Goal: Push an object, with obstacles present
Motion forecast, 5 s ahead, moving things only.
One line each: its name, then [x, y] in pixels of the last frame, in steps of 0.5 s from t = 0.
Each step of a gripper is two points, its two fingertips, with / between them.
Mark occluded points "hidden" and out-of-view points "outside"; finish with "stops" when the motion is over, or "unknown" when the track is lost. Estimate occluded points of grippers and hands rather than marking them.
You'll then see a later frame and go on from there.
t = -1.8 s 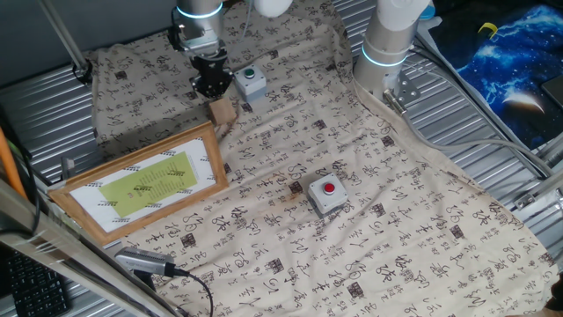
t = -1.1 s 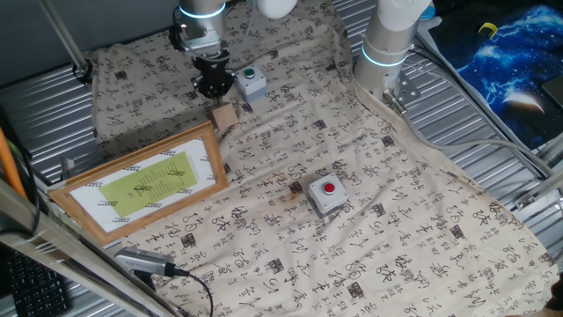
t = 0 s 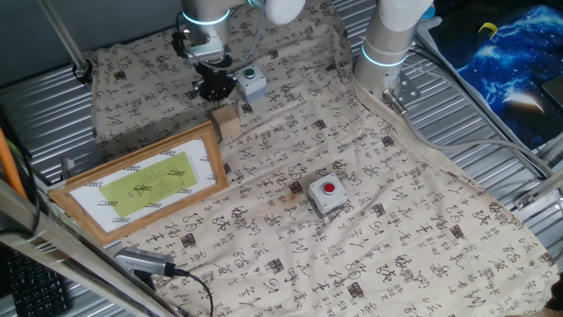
wooden block: [226, 122] [227, 123] [229, 126] [231, 128] [234, 131] [236, 134] [238, 136] stops
gripper: [218, 107]/[218, 107] [217, 110]/[217, 110] [220, 116]/[220, 116] [223, 119]/[223, 119] [225, 123]/[225, 123] [226, 123]/[226, 123] [226, 124]/[226, 124] [224, 125]/[224, 125] [219, 118]/[219, 118] [221, 119]/[221, 119] [226, 125]/[226, 125]

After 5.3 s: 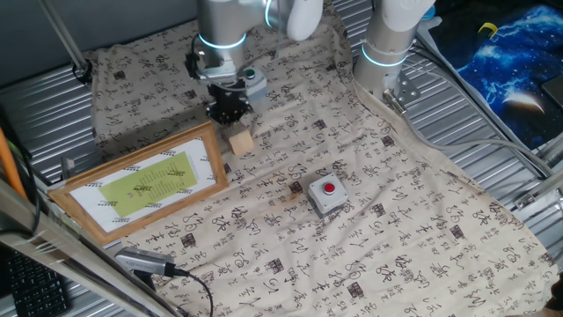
wooden block: [239, 140] [241, 143] [243, 146] [245, 148] stops
gripper: [229, 129]/[229, 129] [233, 132]/[233, 132] [236, 136]/[236, 136] [238, 138]/[238, 138] [237, 140]/[237, 140] [237, 139]/[237, 139] [236, 141]/[236, 141] [236, 141]/[236, 141] [233, 142]/[233, 142] [237, 140]/[237, 140] [237, 140]/[237, 140]

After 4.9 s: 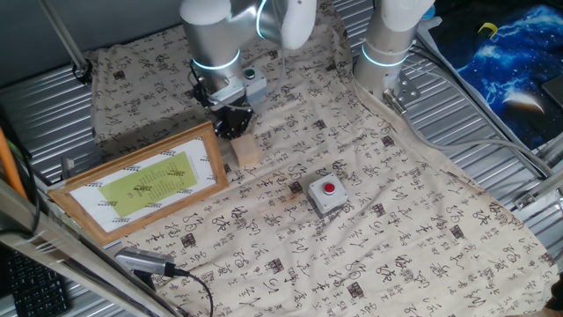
wooden block: [245, 151] [246, 151] [247, 153] [249, 155] [251, 158] [254, 163] [257, 169] [259, 173] [261, 179] [261, 180] [261, 183]
gripper: [237, 141]/[237, 141] [236, 142]/[236, 142] [241, 144]/[241, 144] [244, 145]/[244, 145] [247, 148]/[247, 148] [254, 150]/[254, 150] [257, 153]/[257, 153] [260, 154]/[260, 154] [264, 156]/[264, 156] [263, 157]/[263, 157] [269, 167]/[269, 167]

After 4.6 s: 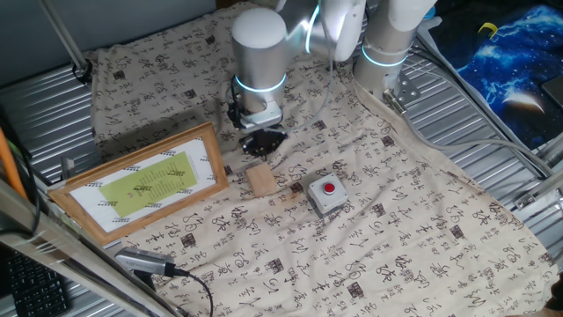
wooden block: [261, 180] [261, 184] [261, 189] [260, 193] [257, 197] [254, 202] [249, 208] [242, 214] [238, 217] stops
gripper: [265, 158]/[265, 158] [270, 169]/[270, 169] [270, 177]/[270, 177] [271, 178]/[271, 178] [269, 184]/[269, 184] [266, 188]/[266, 188] [261, 198]/[261, 198] [252, 206]/[252, 206] stops

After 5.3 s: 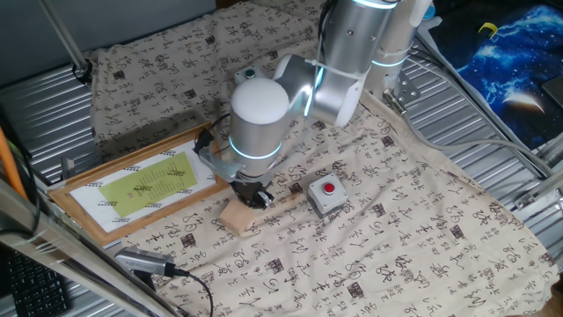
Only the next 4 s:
wooden block: [238, 217] [237, 218] [232, 223] [225, 229] [214, 239] [207, 244] stops
gripper: [248, 205]/[248, 205] [248, 205]/[248, 205] [243, 210]/[243, 210] [236, 217]/[236, 217] [228, 226]/[228, 226] [220, 235]/[220, 235] [218, 236]/[218, 236] [229, 224]/[229, 224] [249, 204]/[249, 204]

